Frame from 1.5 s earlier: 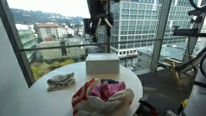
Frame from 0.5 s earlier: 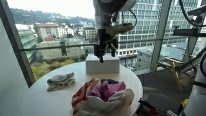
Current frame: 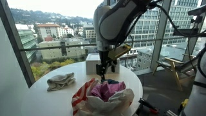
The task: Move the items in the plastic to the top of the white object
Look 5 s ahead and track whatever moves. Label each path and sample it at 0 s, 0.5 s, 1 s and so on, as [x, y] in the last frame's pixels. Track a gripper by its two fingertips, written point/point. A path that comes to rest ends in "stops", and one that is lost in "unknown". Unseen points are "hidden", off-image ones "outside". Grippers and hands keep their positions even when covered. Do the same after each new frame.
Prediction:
pink cloth: [108, 91] [108, 90] [108, 90] [106, 88] [100, 82] [98, 70] [99, 52] [103, 45] [107, 50] [108, 56] [108, 56]
white and red plastic bag: [102, 99] [102, 99] [103, 99] [101, 99] [98, 98] [96, 97] stops
gripper: [113, 72]/[104, 79] [114, 81]/[106, 89] [111, 85]/[105, 92] [107, 88]/[105, 89] [99, 81]/[98, 82] [94, 57]/[94, 58] [99, 35]/[98, 36] [103, 29]/[102, 29] [106, 38]/[105, 38] [103, 38]/[97, 39] [107, 46]/[96, 49]

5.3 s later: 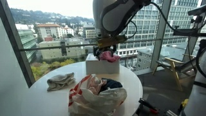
peach cloth: [97, 88] [97, 88] [97, 88] [97, 88] [97, 88] [97, 88] [98, 82] [100, 71] [103, 60] [104, 53] [101, 48]
dark navy cloth: [110, 86] [110, 86] [110, 86] [110, 86] [110, 86] [110, 86] [111, 86] [113, 86] [115, 84] [119, 82] [121, 83]
gripper: [111, 56]/[100, 60] [114, 72]/[103, 78] [110, 81]/[100, 89] [108, 84]/[99, 92] [106, 88]/[100, 92] [103, 90]/[102, 91] [101, 80]/[100, 81] [98, 55]/[98, 55] [102, 34]/[101, 34] [103, 23]/[102, 23] [104, 16]/[103, 17]

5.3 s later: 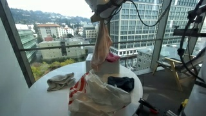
peach cloth: [101, 48] [101, 59] stops
gripper: [105, 18]/[104, 19] [104, 36]/[103, 37] [105, 48]/[104, 48] [104, 43]/[98, 45] [112, 49]/[101, 52] [123, 63]/[111, 66] [129, 68]/[119, 70] [130, 70]/[121, 72] [127, 71]/[118, 73] [126, 77]/[117, 80] [127, 86]/[119, 88]

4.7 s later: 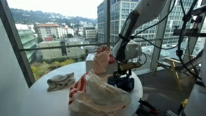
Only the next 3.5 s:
dark navy cloth: [121, 84] [121, 83] [120, 81] [114, 66] [106, 53] [102, 52] [100, 56] [98, 59]
white and red plastic bag: [98, 95] [99, 95] [100, 94] [106, 87] [107, 84] stops
gripper: [127, 80]/[118, 83] [125, 87]/[120, 88] [122, 82]/[120, 82] [116, 62]/[114, 62] [107, 43]/[106, 43] [102, 29]/[100, 29] [103, 37]/[102, 37] [106, 51]/[101, 51]

